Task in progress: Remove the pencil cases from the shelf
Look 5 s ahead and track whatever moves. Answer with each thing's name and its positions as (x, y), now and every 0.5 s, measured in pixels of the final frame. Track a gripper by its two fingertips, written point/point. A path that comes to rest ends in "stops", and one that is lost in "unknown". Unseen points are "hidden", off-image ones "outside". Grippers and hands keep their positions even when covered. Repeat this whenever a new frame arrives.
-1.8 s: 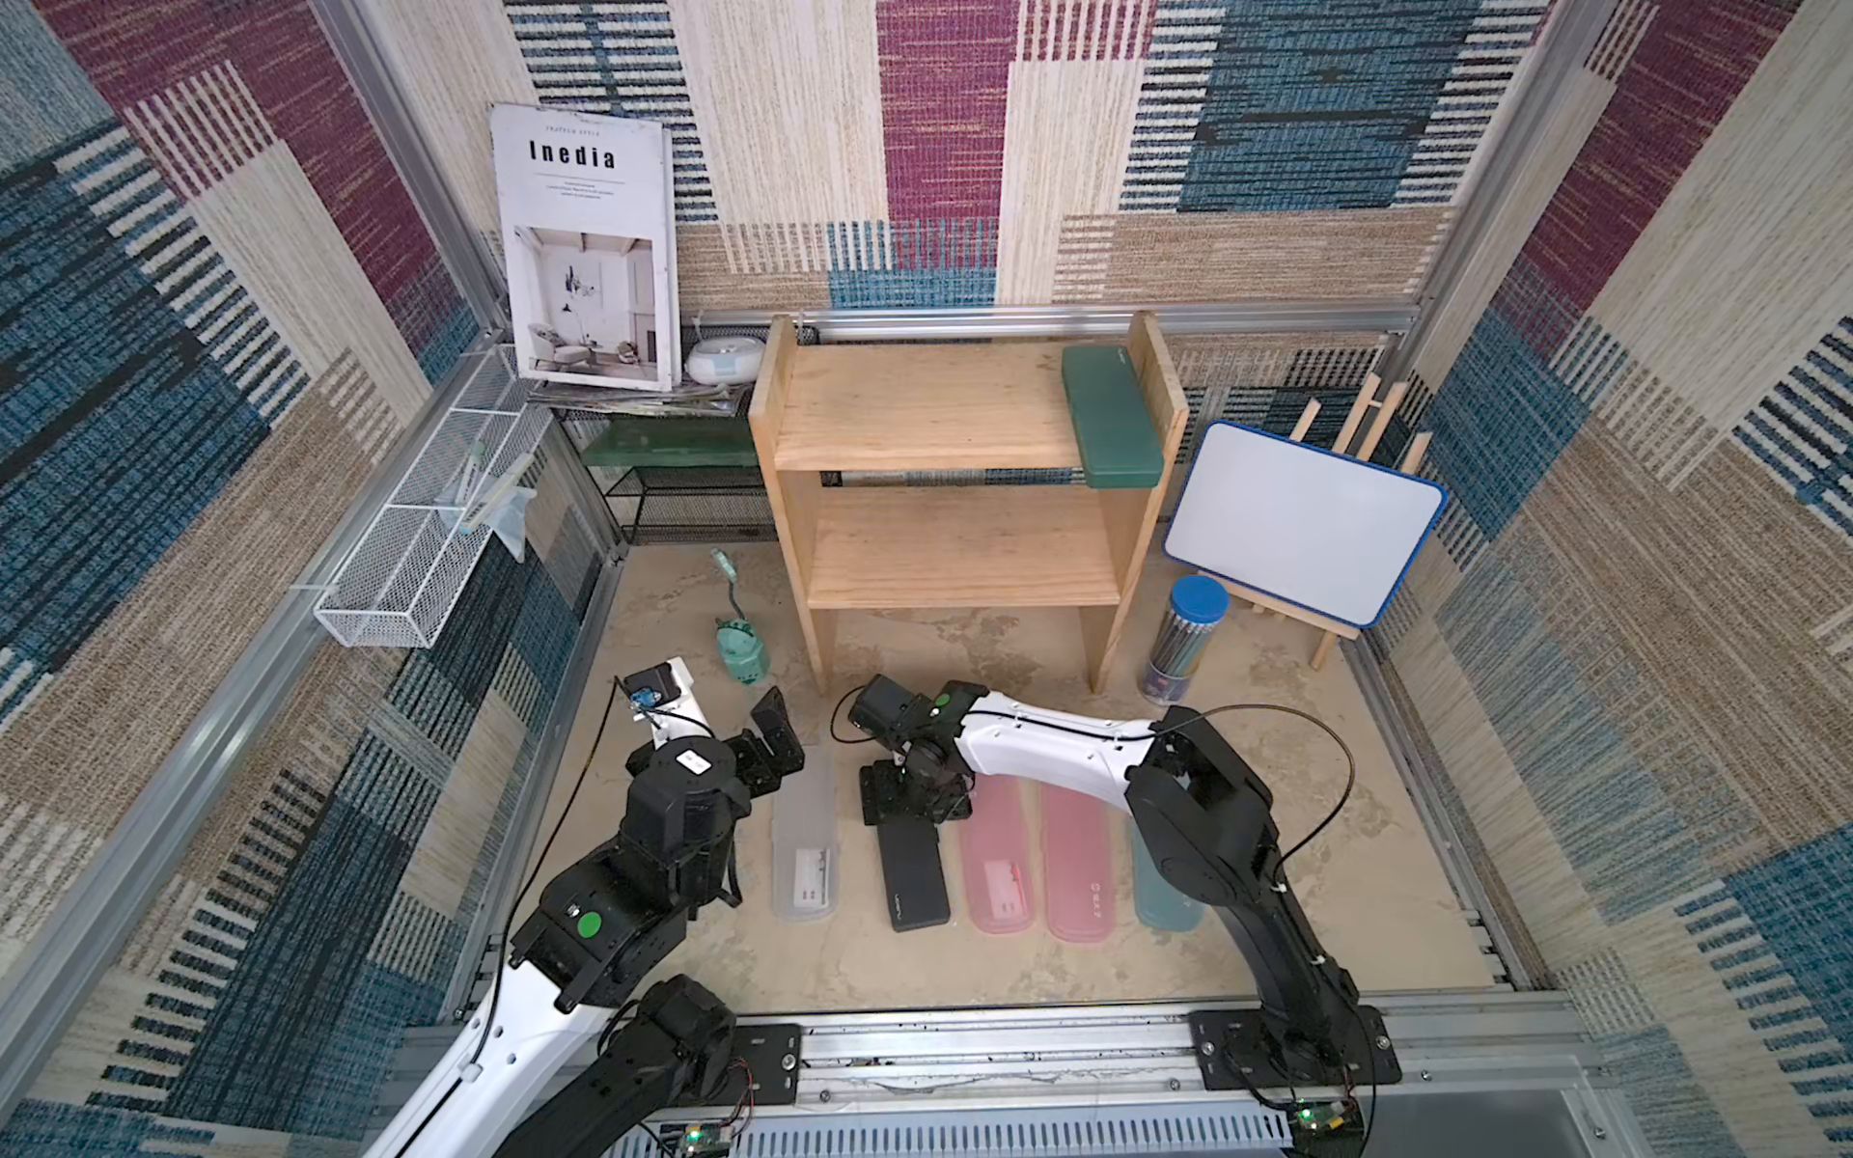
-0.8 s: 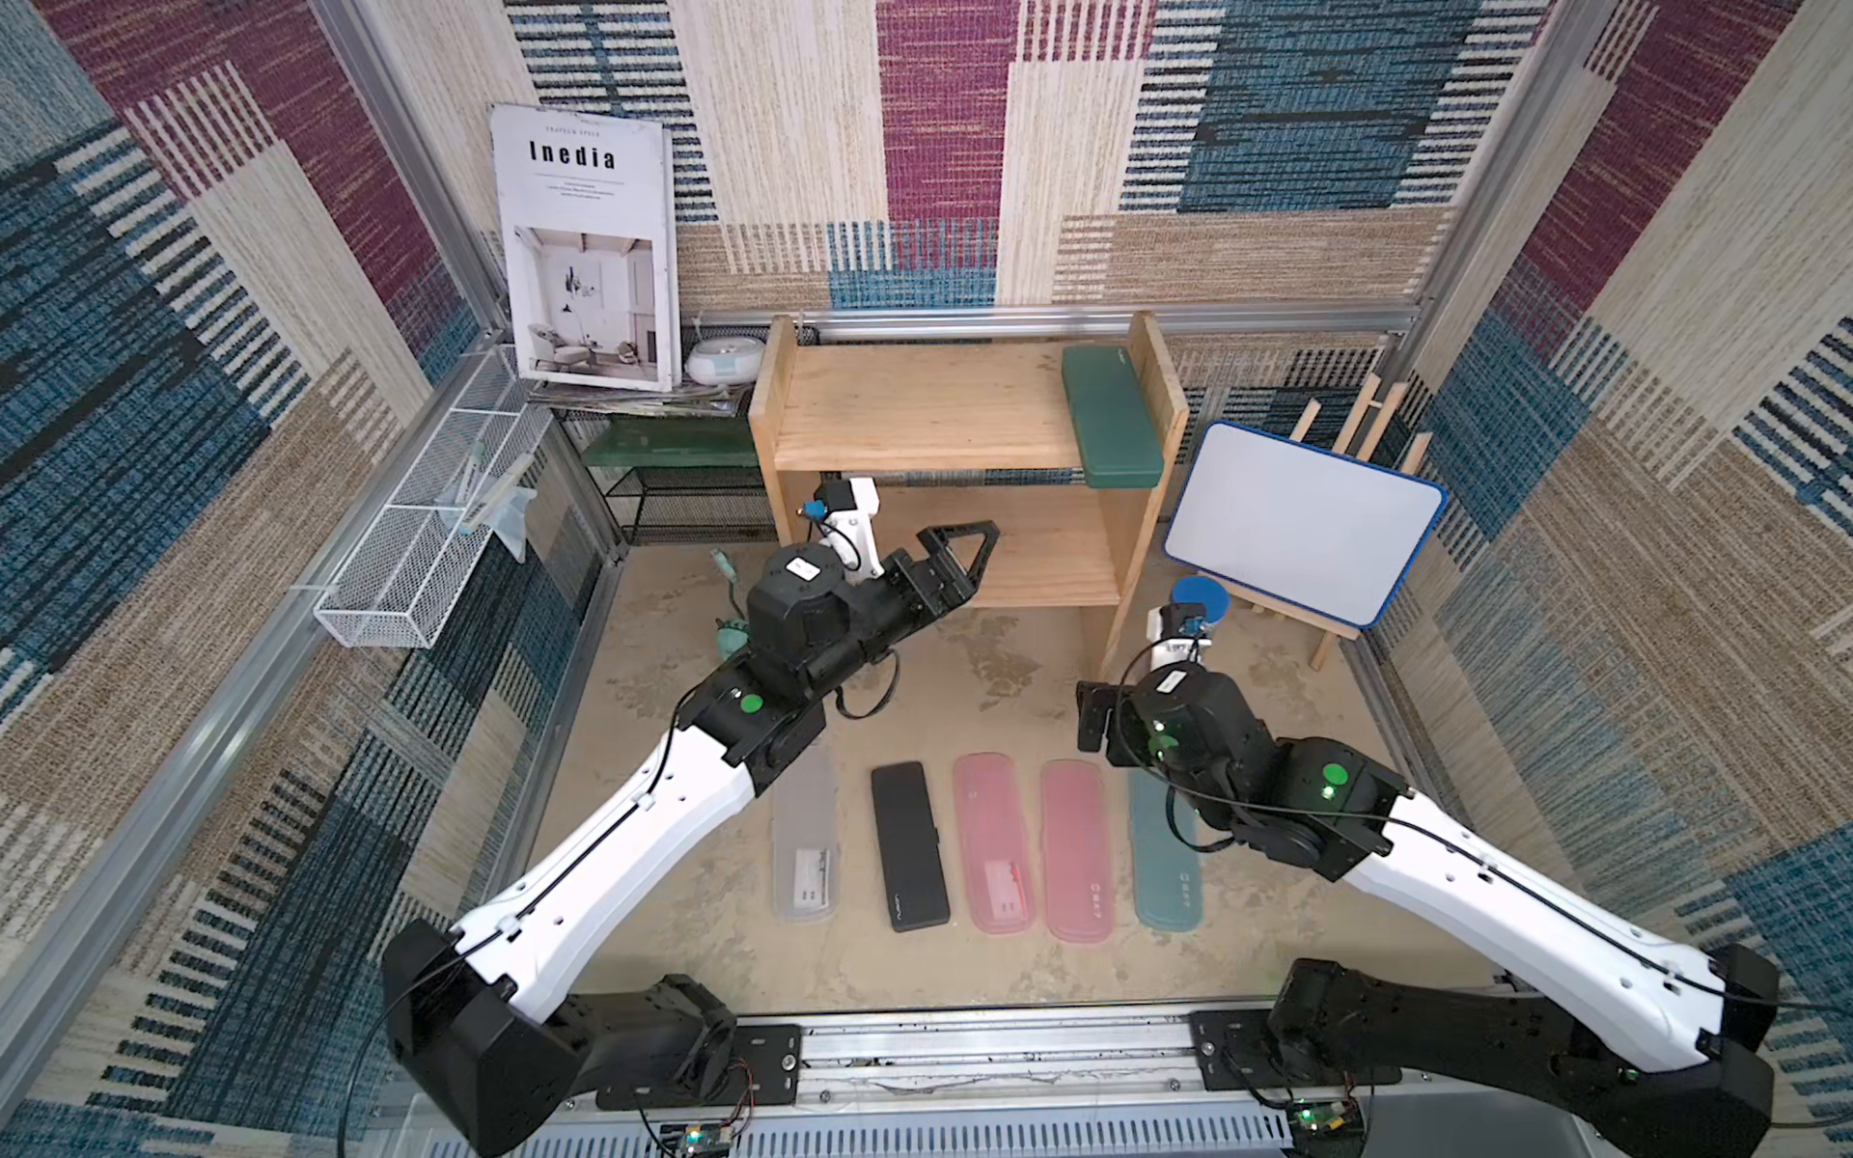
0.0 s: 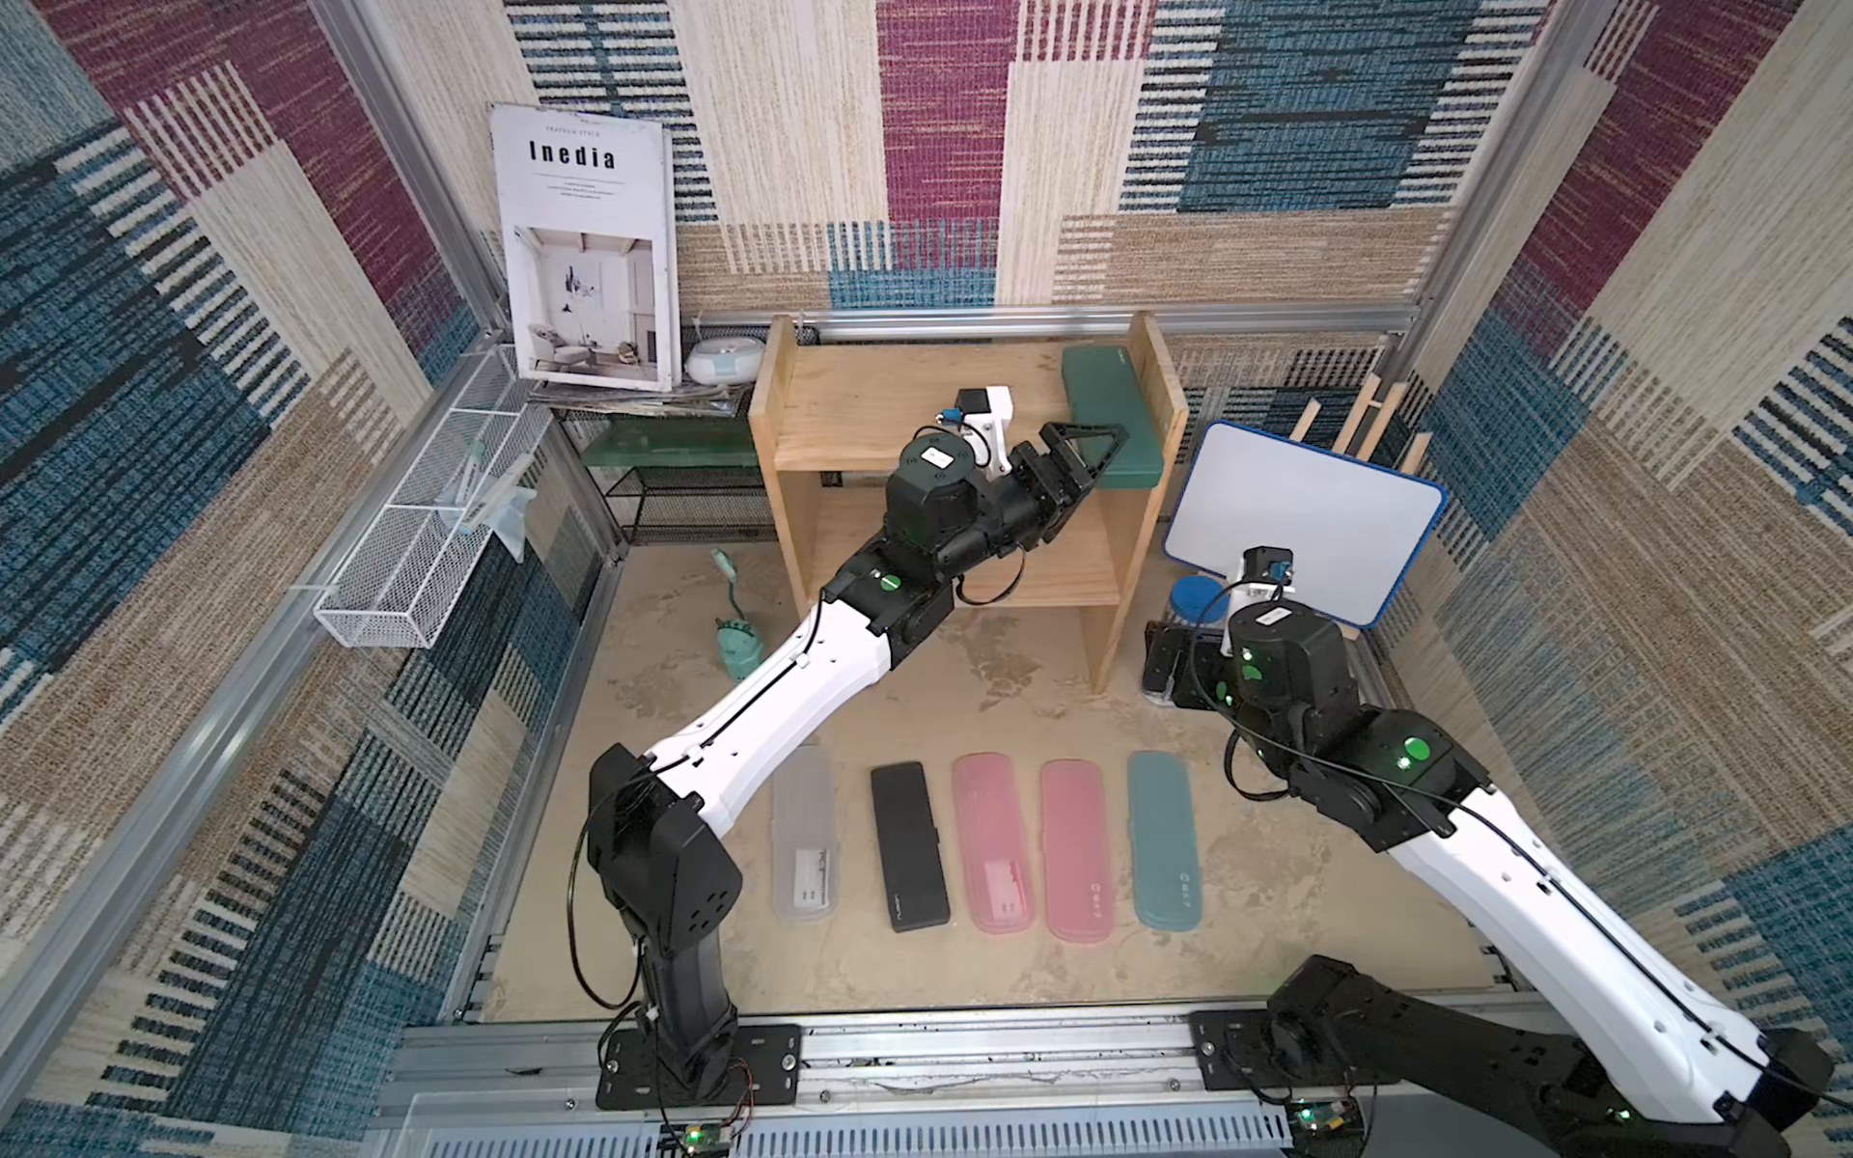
dark green pencil case: (1112, 414) (1114, 401) (1024, 467) (962, 523) (953, 554) (955, 572) (953, 582) (938, 594) (926, 602) (926, 602) (892, 618)
robot's left gripper: (1094, 474)/(1125, 432) (1108, 471)/(1119, 455) (1004, 538)/(1016, 529) (923, 629)/(932, 631) (930, 650)/(939, 649) (927, 668)/(943, 667) (865, 659)/(939, 671) (897, 643)/(985, 677) (867, 634)/(961, 657) (889, 638)/(956, 652) (860, 654)/(929, 667)
robot's right gripper: (1151, 627)/(1240, 637) (1149, 632)/(1237, 641) (1126, 585)/(1199, 579) (1037, 540)/(1044, 512) (971, 526)/(965, 500) (958, 530)/(956, 525) (961, 537)/(969, 534) (936, 557)/(948, 554) (925, 573)/(938, 569) (921, 570)/(935, 566) (906, 593)/(945, 580)

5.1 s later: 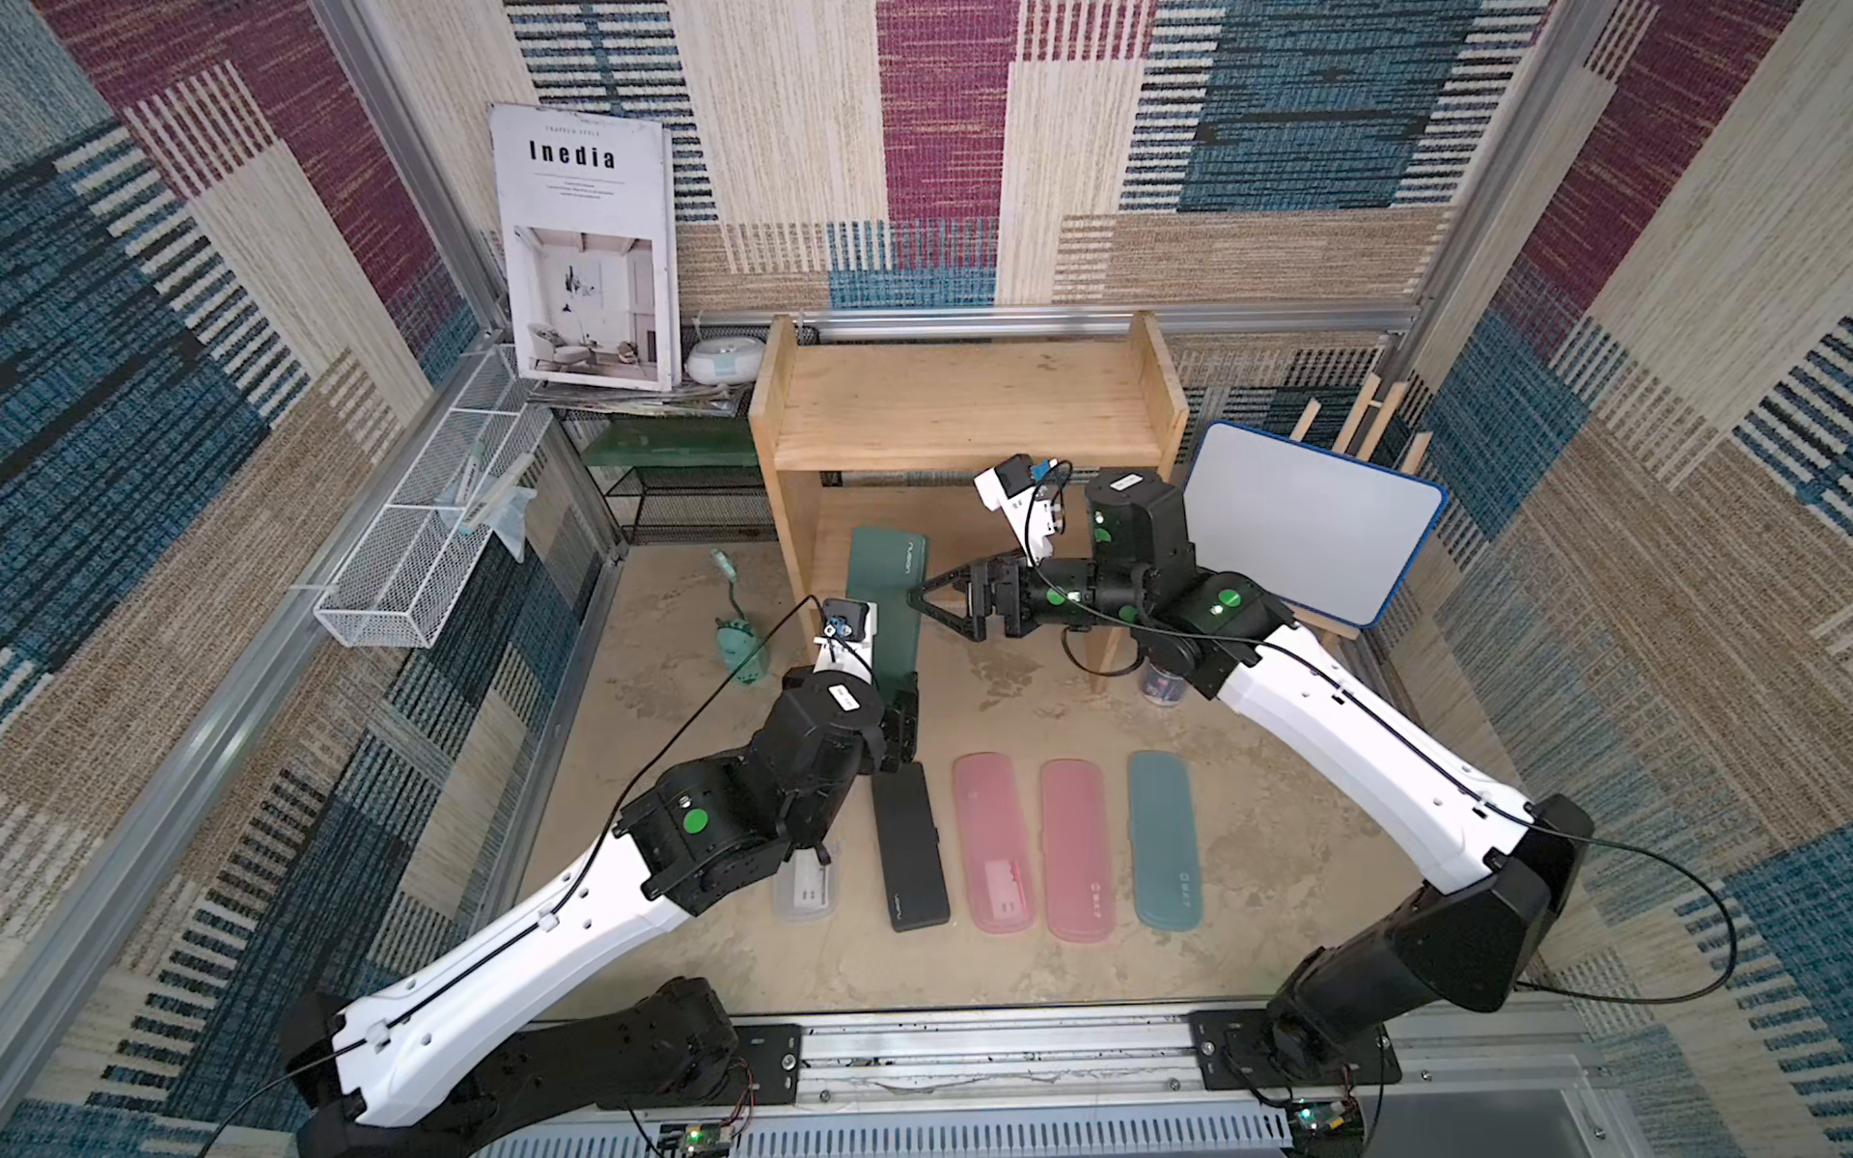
dark green pencil case: (883, 622) (730, 730) (724, 811) (724, 813) (721, 828) stops
robot's left gripper: (843, 666)/(913, 678) (703, 793)/(776, 783) (680, 852)/(744, 828) (693, 849)/(755, 833) (670, 853)/(751, 831) (692, 820)/(763, 793) (684, 821)/(755, 797) (680, 824)/(747, 804) (688, 817)/(743, 806) (686, 807)/(758, 800) (660, 808)/(738, 789)
robot's right gripper: (909, 595)/(953, 581) (963, 609)/(1010, 595) (968, 653)/(1013, 638) (970, 671)/(1015, 659) (971, 680)/(1016, 668) (975, 685)/(1022, 673) (977, 689)/(1026, 678) (975, 692)/(1024, 682) (975, 693)/(1024, 683) stops

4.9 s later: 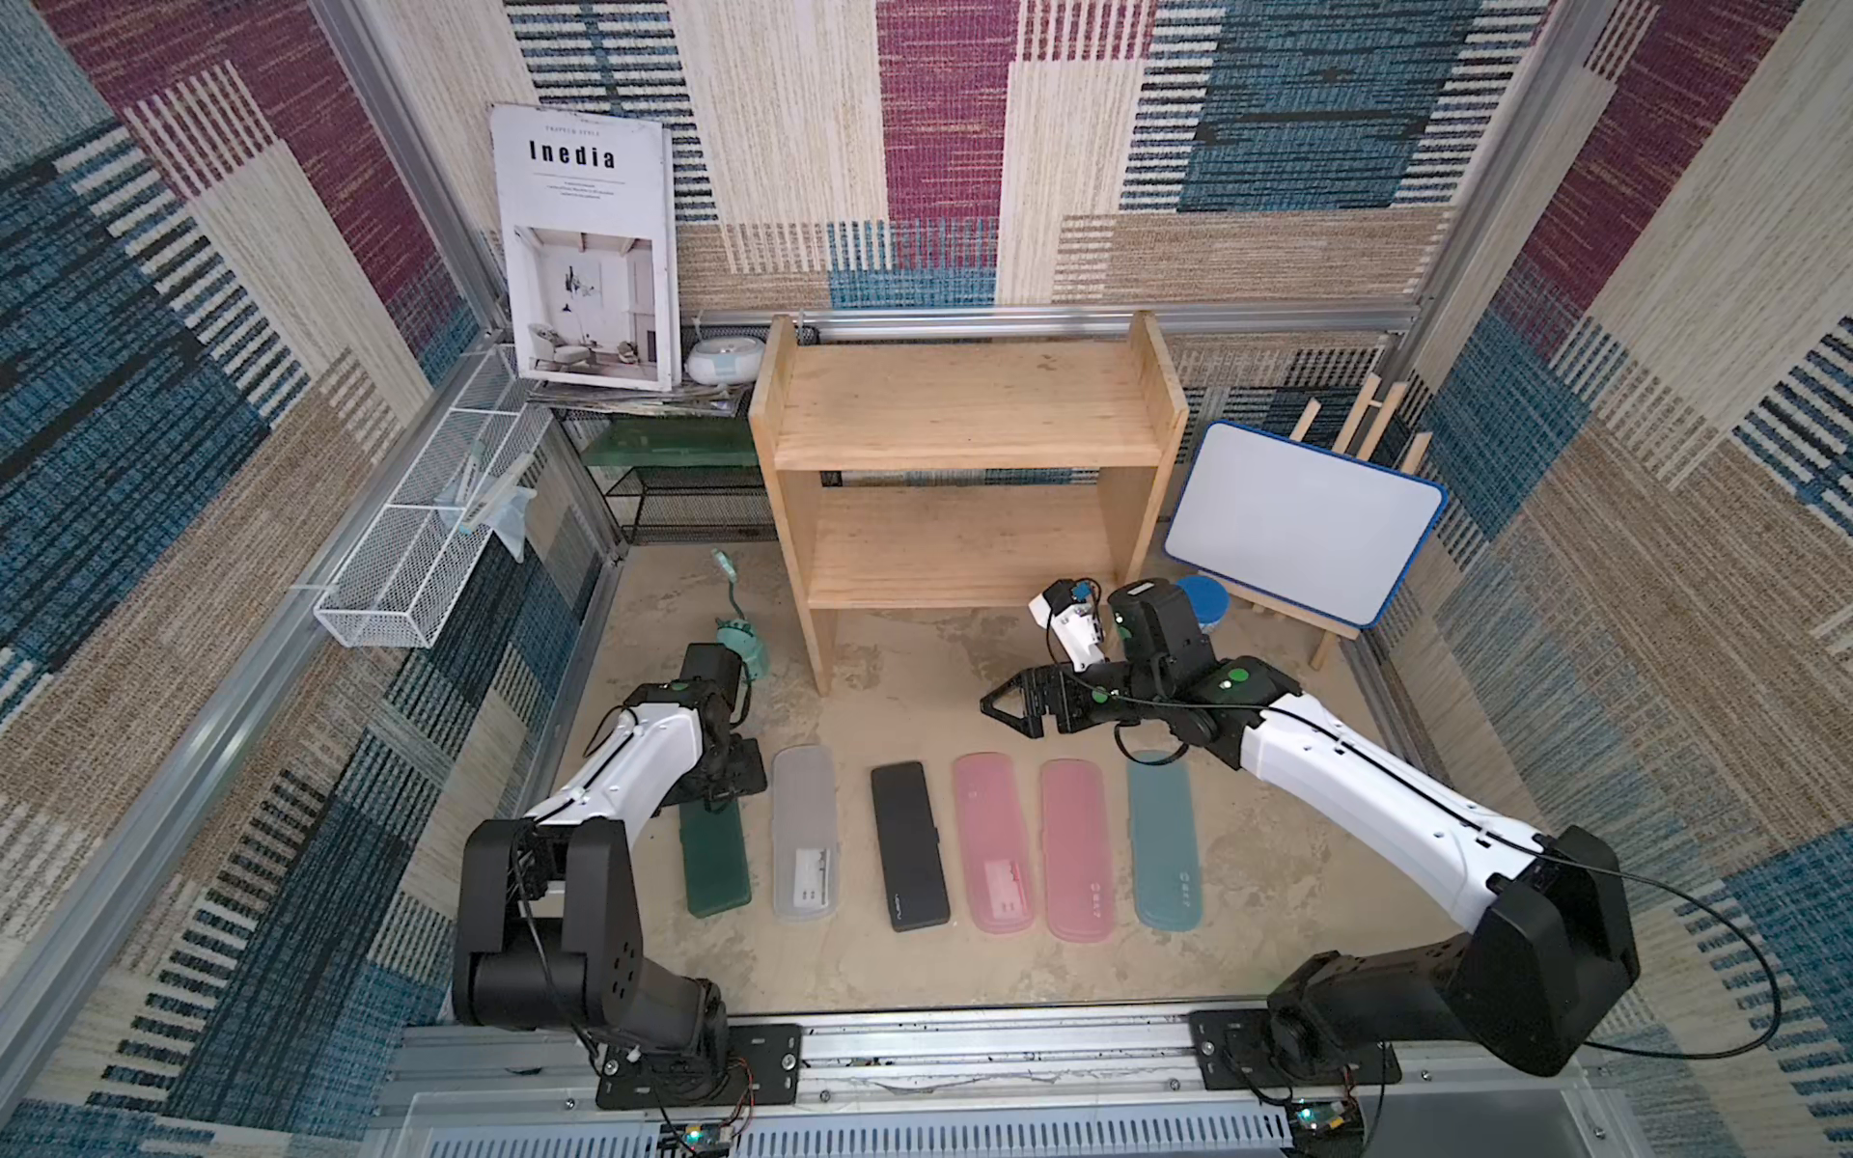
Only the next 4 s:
robot's left gripper: (661, 806)/(740, 787) (674, 815)/(747, 796) (683, 816)/(744, 801) (699, 791)/(757, 784) (692, 799)/(768, 797) (682, 718)/(763, 708) (694, 723)/(767, 716) (694, 707)/(768, 700) (693, 703)/(767, 695)
robot's right gripper: (982, 705)/(1030, 694) (981, 708)/(1030, 697) (983, 711)/(1031, 700) (982, 710)/(1031, 700) (983, 712)/(1030, 702) (1013, 678)/(1071, 663) (1157, 651)/(1239, 646) (1232, 679)/(1312, 692) (1213, 687)/(1289, 695)

